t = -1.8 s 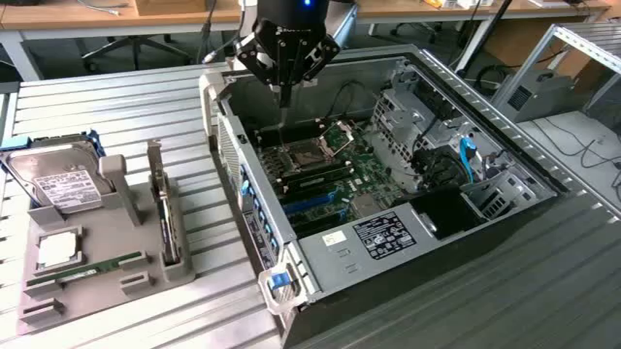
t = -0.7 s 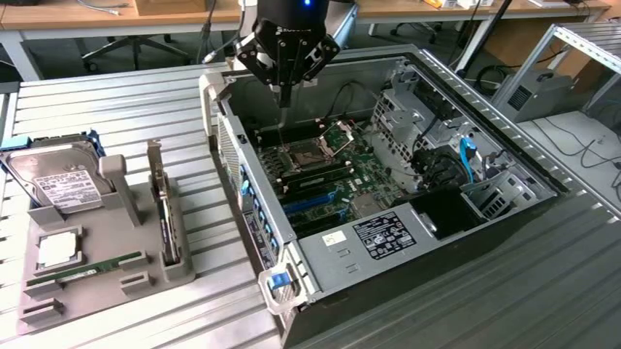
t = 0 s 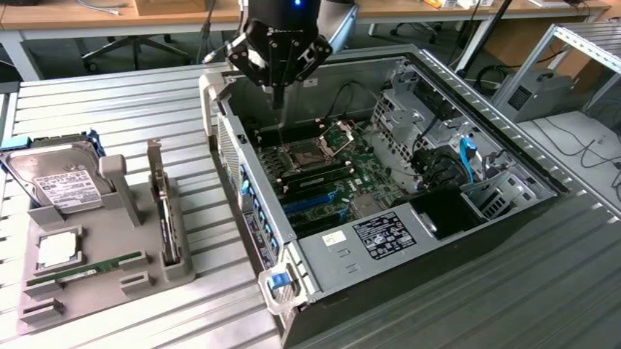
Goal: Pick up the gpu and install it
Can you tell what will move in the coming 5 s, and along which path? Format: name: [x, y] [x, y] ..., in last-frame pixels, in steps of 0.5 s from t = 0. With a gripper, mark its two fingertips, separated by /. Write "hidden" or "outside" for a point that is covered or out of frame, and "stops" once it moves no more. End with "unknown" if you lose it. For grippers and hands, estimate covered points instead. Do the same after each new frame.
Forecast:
gripper: [277, 101]/[276, 101] [263, 103]/[263, 103] [249, 106]/[248, 106] [239, 107]/[239, 107] [232, 108]/[232, 108] [224, 110]/[224, 110] [216, 111]/[216, 111] [213, 112]/[212, 112] stops

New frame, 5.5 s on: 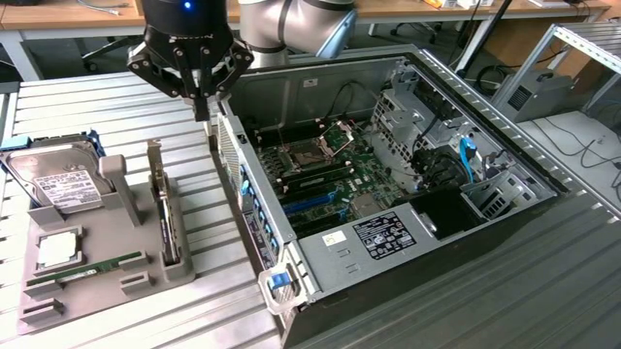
gripper: [203, 113]/[202, 113] [192, 115]/[191, 115] [174, 119]/[173, 119] [159, 121]/[159, 122] [149, 123]/[148, 123] [145, 124]/[145, 124] [145, 124]/[145, 124] [142, 127]/[142, 127] [140, 133]/[139, 133] [139, 140]/[138, 140] [137, 145]/[137, 145]

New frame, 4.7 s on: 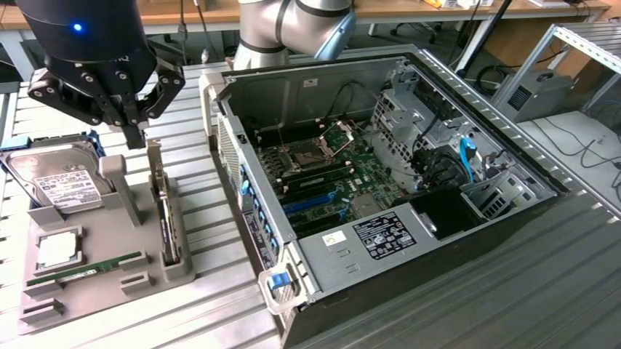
gripper: [138, 142]/[138, 142] [137, 146]/[136, 146] [137, 146]/[136, 146] [137, 146]/[136, 146] [140, 145]/[134, 146] [149, 144]/[124, 148] [152, 143]/[120, 148] [152, 143]/[120, 148] [152, 143]/[120, 148] [153, 145]/[121, 150] [154, 149]/[123, 154]

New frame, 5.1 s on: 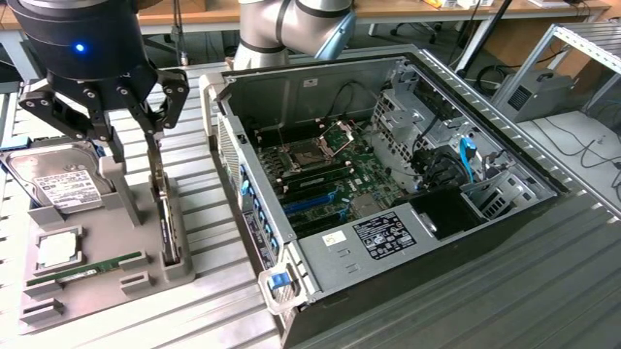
gripper: [155, 149]/[123, 154] [155, 152]/[124, 157] [156, 153]/[125, 157] [156, 153]/[125, 157] [156, 153]/[125, 158] [157, 157]/[126, 162] [159, 162]/[129, 167] [160, 167]/[131, 172] [162, 171]/[133, 176] [163, 174]/[134, 179] [164, 179]/[136, 184]

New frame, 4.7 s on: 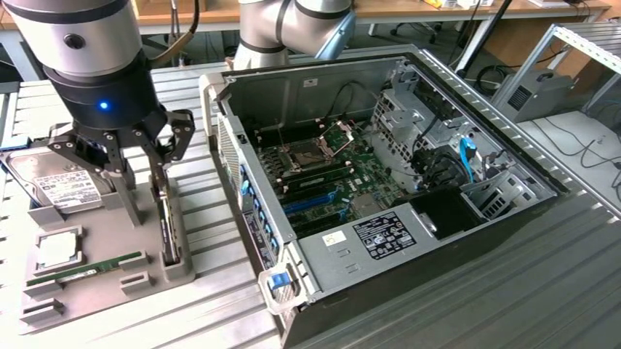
gripper: [163, 176]/[135, 181] [165, 180]/[137, 185] [166, 185]/[139, 190] [167, 188]/[140, 193] [167, 188]/[140, 193] [167, 189]/[141, 194] [168, 192]/[141, 197] [168, 193]/[141, 198] [170, 193]/[143, 198] [171, 195]/[144, 200] [172, 198]/[145, 204]

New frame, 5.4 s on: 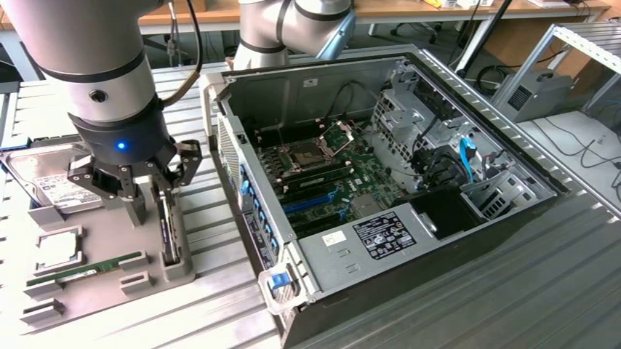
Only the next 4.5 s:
gripper: [172, 198]/[146, 204] [174, 198]/[143, 204] [175, 200]/[144, 207] [176, 204]/[145, 210] [177, 206]/[147, 213] [178, 208]/[147, 214] [180, 208]/[149, 214] [180, 210]/[150, 216] [181, 213]/[151, 219] [181, 215]/[151, 221]

